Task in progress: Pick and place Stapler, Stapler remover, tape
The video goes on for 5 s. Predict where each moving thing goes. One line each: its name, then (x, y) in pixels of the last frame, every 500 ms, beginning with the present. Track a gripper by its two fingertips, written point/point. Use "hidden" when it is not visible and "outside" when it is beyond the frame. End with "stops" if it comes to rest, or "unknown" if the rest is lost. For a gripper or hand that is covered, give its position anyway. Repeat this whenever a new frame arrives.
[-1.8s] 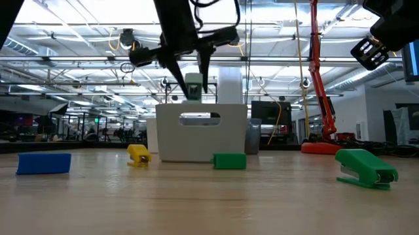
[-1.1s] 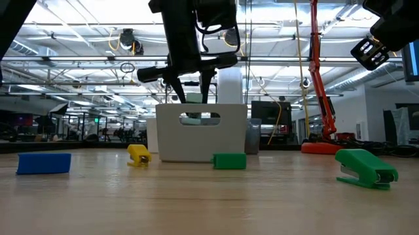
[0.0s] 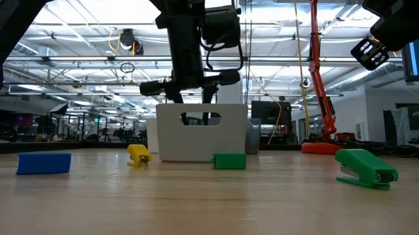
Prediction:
blue stapler: (44, 163) (44, 163) (44, 163) (44, 163) (44, 163) (44, 163) (44, 163) (44, 163) (52, 159) (66, 153) (89, 136)
robot's left gripper: (188, 129)/(202, 127) (181, 130)/(210, 126) (195, 97)/(224, 86) (177, 46)/(217, 14) (93, 62)/(117, 43) (69, 114)/(71, 111) (37, 135)/(32, 144) (33, 166)/(25, 181) (49, 174)/(46, 182) (55, 174)/(56, 176) (72, 148)/(75, 148)

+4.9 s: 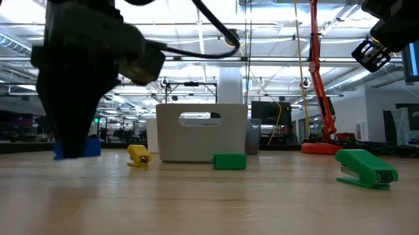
blue stapler: (77, 148) (134, 85) (184, 69) (215, 88) (193, 112) (190, 113) (187, 113) hidden hidden hidden hidden
robot's left gripper: (71, 159)/(73, 160) (126, 81)/(132, 76) (207, 69)/(214, 64) (222, 96)/(228, 92) (189, 120)/(195, 117) (186, 120)/(190, 117) (186, 119)/(188, 116) (186, 121)/(192, 113) (216, 70)/(227, 58) (173, 41)/(189, 32) (141, 64)/(163, 58)

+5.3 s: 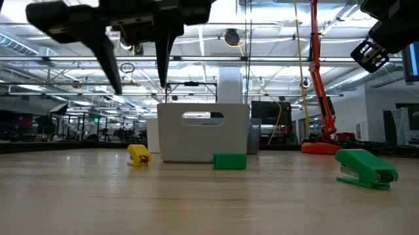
robot's left gripper: (122, 95)/(162, 88) (115, 129)/(156, 122) (114, 135)/(154, 129) (114, 145)/(153, 138) (127, 138)/(156, 136) (144, 138)/(167, 137) (128, 157)/(155, 153) (121, 158)/(153, 152) (130, 156)/(156, 153) (134, 157)/(158, 154) (131, 170)/(155, 170)

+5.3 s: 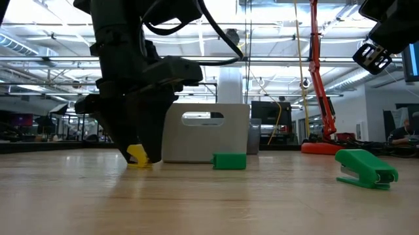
yellow stapler: (140, 156) (138, 142) (139, 128) (156, 114) (174, 100) (184, 92) hidden hidden hidden hidden hidden
robot's left gripper: (135, 172)/(152, 171) (135, 162)/(153, 161) (137, 128)/(156, 122) (174, 69)/(190, 58) (186, 85)/(195, 80) (188, 107)/(190, 106) (189, 119)/(189, 119) (184, 125)/(182, 127) (184, 125)/(182, 127) (184, 120)/(183, 122) (240, 50)/(246, 38)
robot's right gripper: (375, 39)/(375, 39) (375, 39)/(375, 39) (375, 39)/(375, 39) (374, 39)/(374, 39) (372, 41)/(372, 41) (365, 44)/(365, 44) stops

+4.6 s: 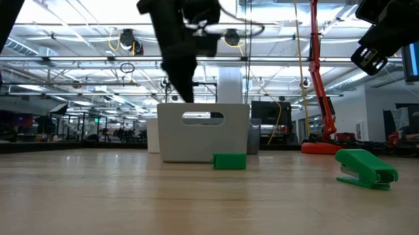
green stapler: (229, 161) (229, 161) (229, 161) (229, 161) (231, 162) (237, 162) (243, 163) (245, 163) (243, 163) (252, 152) (262, 141)
robot's left gripper: (190, 109)/(191, 109) (245, 37)/(252, 22) (252, 64)/(268, 47) (239, 118)/(258, 112) (234, 126)/(255, 121) (231, 149)/(257, 147) (245, 145)/(278, 131) (241, 131)/(271, 123) (232, 166)/(262, 169) (238, 170)/(255, 171) (252, 171)/(264, 169)
robot's right gripper: (363, 45)/(363, 45) (363, 45)/(363, 45) (366, 51)/(366, 51) (370, 50)/(370, 50) (373, 54)/(373, 54) stops

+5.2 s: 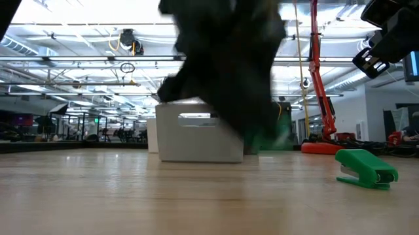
green stapler: (266, 136) (203, 59) (197, 92) (196, 109) (196, 125) hidden hidden hidden hidden hidden hidden
robot's left gripper: (253, 151)/(264, 147) (204, 64)/(212, 61) (192, 100)/(196, 99) (185, 115)/(187, 114) (181, 129)/(183, 128) (179, 129)/(184, 127) (183, 70)/(193, 60) outside (111, 22)/(106, 0) (97, 49)/(84, 29) (85, 52)/(69, 32)
robot's right gripper: (374, 56)/(374, 56) (373, 56)/(373, 56) (373, 56)/(373, 56) (373, 56)/(373, 56) (373, 56)/(373, 56) (373, 56)/(373, 56) (352, 18)/(352, 18) outside outside outside (387, 30)/(387, 30)

